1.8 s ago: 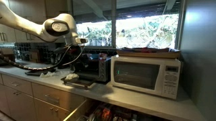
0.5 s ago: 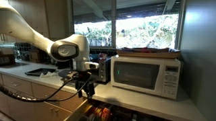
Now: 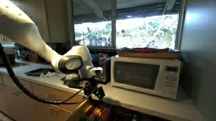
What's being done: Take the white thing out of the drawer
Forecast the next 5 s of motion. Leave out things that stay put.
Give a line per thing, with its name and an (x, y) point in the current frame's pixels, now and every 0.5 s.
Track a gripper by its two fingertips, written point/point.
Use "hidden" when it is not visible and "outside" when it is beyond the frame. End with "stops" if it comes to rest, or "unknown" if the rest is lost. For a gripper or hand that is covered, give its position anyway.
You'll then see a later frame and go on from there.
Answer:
gripper: (102, 103)/(91, 101) (101, 108)/(91, 104) (94, 114)/(83, 110) (96, 115)/(85, 113) (95, 113)/(85, 110) (97, 106)/(87, 104) (94, 114)/(83, 111) (97, 114)/(86, 110) (93, 118)/(88, 116) outside/(90, 120) outside/(94, 120)

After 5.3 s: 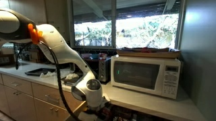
green tape dispenser pack: hidden hidden hidden hidden hidden hidden hidden (88, 119) (91, 105) (93, 93) (98, 87)
gripper: (99, 120)/(94, 119) (96, 120)/(96, 120) (96, 119)/(96, 119) (95, 117)/(95, 117) (92, 117)/(92, 117) (94, 115)/(94, 115) (93, 114)/(93, 114) (87, 112)/(87, 112) (90, 91)/(90, 91) (91, 89)/(90, 89) (98, 79)/(98, 79)

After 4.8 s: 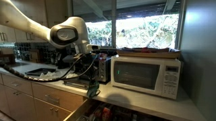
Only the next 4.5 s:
green tape dispenser pack: (93, 89) (106, 83) (109, 81) (109, 79) (109, 82) (109, 84) (112, 87) (114, 90) stops
gripper: (94, 83)/(94, 83) (106, 76)/(106, 76) (109, 76)/(109, 76) (109, 74)/(109, 74) (107, 77)/(107, 77) (108, 78)/(108, 78) (111, 83)/(111, 83) (112, 86)/(112, 86) (113, 86)/(113, 84) (107, 74)/(105, 72)

